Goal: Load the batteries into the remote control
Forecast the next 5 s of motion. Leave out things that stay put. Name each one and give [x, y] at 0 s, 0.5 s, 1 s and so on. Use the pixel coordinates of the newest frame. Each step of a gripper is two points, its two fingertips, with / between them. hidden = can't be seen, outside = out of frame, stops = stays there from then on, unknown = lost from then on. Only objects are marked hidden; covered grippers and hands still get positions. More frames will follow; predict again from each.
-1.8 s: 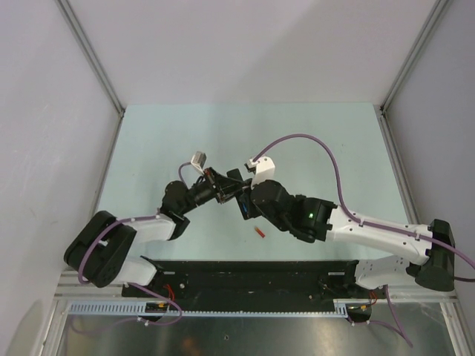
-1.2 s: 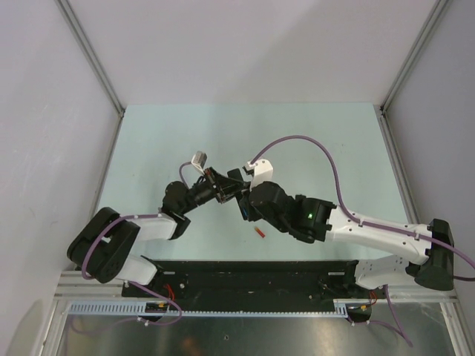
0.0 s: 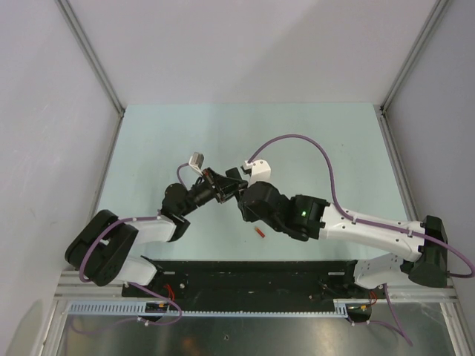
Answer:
black remote control: [239, 194] [238, 191] [239, 191] [240, 190] [239, 186] stops
robot's left gripper: [247, 182]/[247, 181] [247, 180]/[247, 179] [246, 179]/[246, 179] [245, 178]/[245, 177] [245, 174]/[245, 173] stops
robot's right gripper: [240, 204]/[244, 203] [237, 204]/[246, 201] [237, 199]/[249, 195] [256, 181]/[279, 181] [242, 193]/[259, 203] [238, 196]/[253, 209] [239, 193]/[252, 207] [238, 191]/[249, 204] [238, 191]/[249, 203] [237, 192]/[247, 203] [236, 193]/[245, 203]

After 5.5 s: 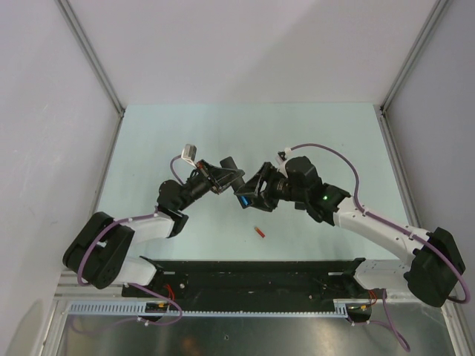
robot's right gripper: [236, 192]/[244, 201] [236, 192]/[243, 199] [234, 193]/[243, 202] [232, 193]/[243, 204] [238, 190]/[250, 200] [240, 191]/[253, 199] [236, 190]/[246, 198] [236, 194]/[243, 198] [237, 199]/[242, 202] [237, 199]/[240, 201] [236, 201]/[237, 201]

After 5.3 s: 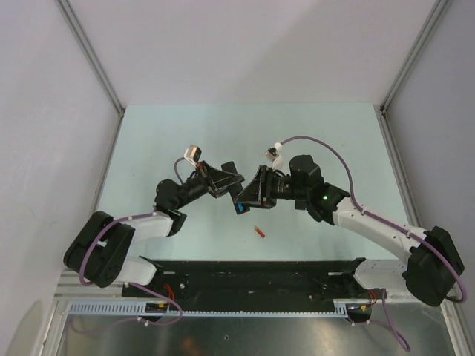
black remote control: [236, 188] [233, 193] [229, 198] [226, 202] [221, 204] [218, 211] stops
robot's left gripper: [243, 176]/[243, 176] [242, 176]/[241, 175] [236, 188]/[236, 188] [234, 191]/[234, 191] [227, 192]/[227, 191] [223, 199]/[223, 199] stops
robot's right gripper: [234, 200]/[239, 203] [256, 183]/[263, 187] [261, 197]/[271, 199] [259, 203]/[271, 203] [270, 206]/[282, 205] [265, 203]/[281, 199] [269, 201]/[284, 198] [269, 195]/[283, 198] [269, 196]/[287, 194] [265, 206]/[281, 199] [265, 203]/[280, 196]

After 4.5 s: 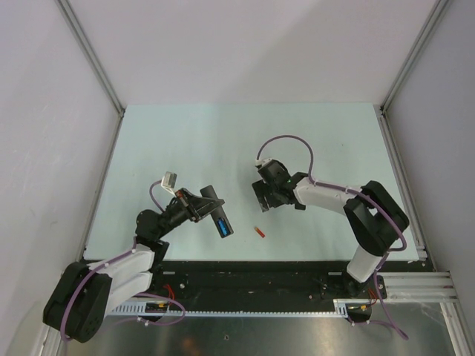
blue battery: hidden hidden hidden hidden [275, 188] [281, 188] hidden hidden [284, 194] [286, 195] hidden
robot's right gripper: [264, 206]/[281, 199] [266, 203]/[280, 195] [264, 202]/[276, 196] [266, 201]/[275, 196] [271, 192]/[282, 193] [281, 183]/[289, 190] [286, 190]/[293, 198] [285, 190]/[292, 198] [280, 189]/[292, 200] [282, 185]/[296, 185] [278, 194]/[286, 190]

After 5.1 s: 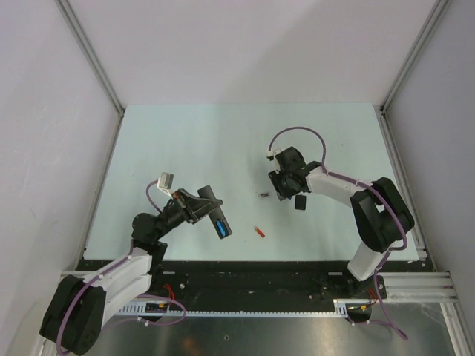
black remote control: [215, 211] [215, 211] [215, 211] [215, 211] [216, 210] [219, 209] [223, 207] [226, 205] stops
robot's left gripper: [221, 200]/[221, 200] [221, 200]/[221, 200] [221, 200]/[221, 200] [221, 200]/[221, 200] [221, 199]/[221, 199] [228, 198]/[228, 197] [233, 195]/[233, 195] stops
robot's right gripper: [280, 196]/[288, 192] [284, 196]/[292, 193] [286, 197]/[290, 196] [286, 198]/[287, 197] [289, 199]/[289, 198] [260, 200]/[261, 200] [245, 224]/[245, 224] stops

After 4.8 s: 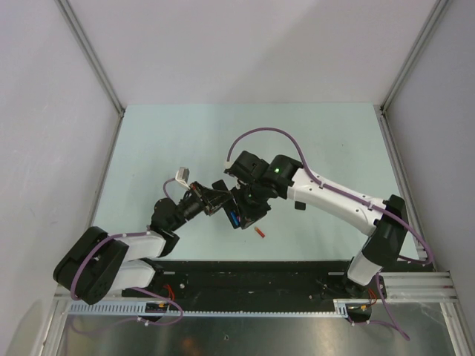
robot's right gripper: [244, 225]/[245, 225] [242, 222]/[243, 222] [242, 221]/[243, 221] [242, 220]/[247, 218] [244, 218]/[245, 217] [247, 213]/[248, 213] [246, 219]/[247, 219] [247, 222]/[248, 221] [268, 214]/[269, 213] [279, 210]/[280, 209] [279, 205]/[281, 204]

